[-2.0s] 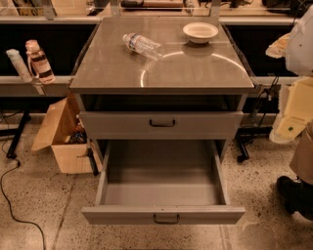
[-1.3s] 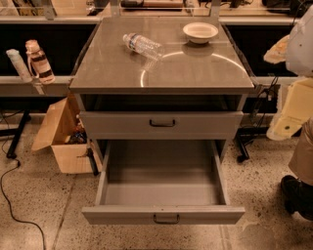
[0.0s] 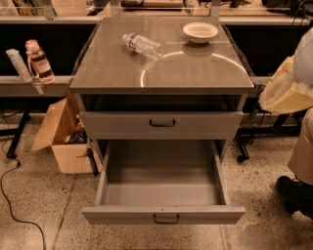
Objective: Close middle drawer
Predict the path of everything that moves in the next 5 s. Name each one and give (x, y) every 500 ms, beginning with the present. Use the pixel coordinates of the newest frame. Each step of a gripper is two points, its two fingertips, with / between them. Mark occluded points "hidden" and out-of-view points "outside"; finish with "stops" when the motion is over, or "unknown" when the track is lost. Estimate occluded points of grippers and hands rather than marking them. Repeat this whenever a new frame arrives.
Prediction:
robot gripper: (260, 100)/(262, 107) (263, 127)/(265, 134) (259, 145)/(262, 153) (256, 162)/(259, 170) (255, 170)/(258, 177) (255, 175)/(258, 182) (254, 183)/(257, 190) (251, 193)/(254, 201) (248, 202)/(252, 210) (243, 208)/(247, 217) (237, 210)/(241, 219)

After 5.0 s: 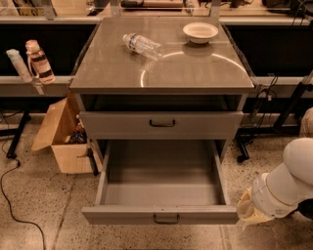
grey drawer with black handle: (163, 182) (163, 182) (163, 182) (163, 182) (163, 182) (163, 182) (163, 182) (163, 181) (163, 177) (163, 175) (163, 172)
robot gripper: (237, 210)/(241, 219) (236, 210)/(240, 219) (232, 209)/(236, 218) (233, 212)/(236, 220) (233, 214)/(237, 222) (232, 223)/(235, 230) (230, 230)/(233, 238) (224, 228)/(228, 236) (220, 223)/(223, 230) (219, 220)/(223, 226) (217, 209)/(220, 215)

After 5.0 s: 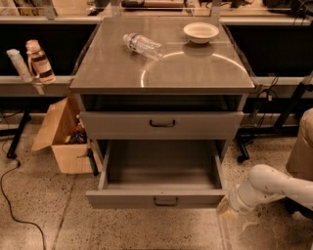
grey drawer with black handle: (163, 172) (163, 167) (162, 165) (162, 164) (161, 163) (162, 160) (162, 157) (162, 155) stops
robot gripper: (217, 209)/(220, 215) (218, 203)/(221, 209) (219, 201)/(222, 207) (221, 198)/(224, 204) (223, 195)/(226, 201) (223, 192)/(225, 197) (221, 182)/(224, 187) (221, 178)/(223, 183) stops

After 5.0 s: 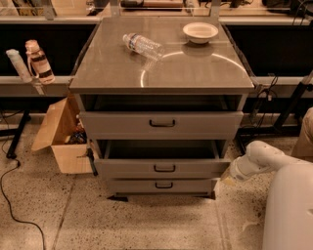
robot gripper: (221, 176)/(223, 182) (222, 166)/(222, 193) (223, 165)/(221, 193) (222, 169)/(220, 189) (221, 175)/(221, 183) (218, 177)/(220, 181) (210, 178)/(212, 182) (209, 172)/(212, 176) stops

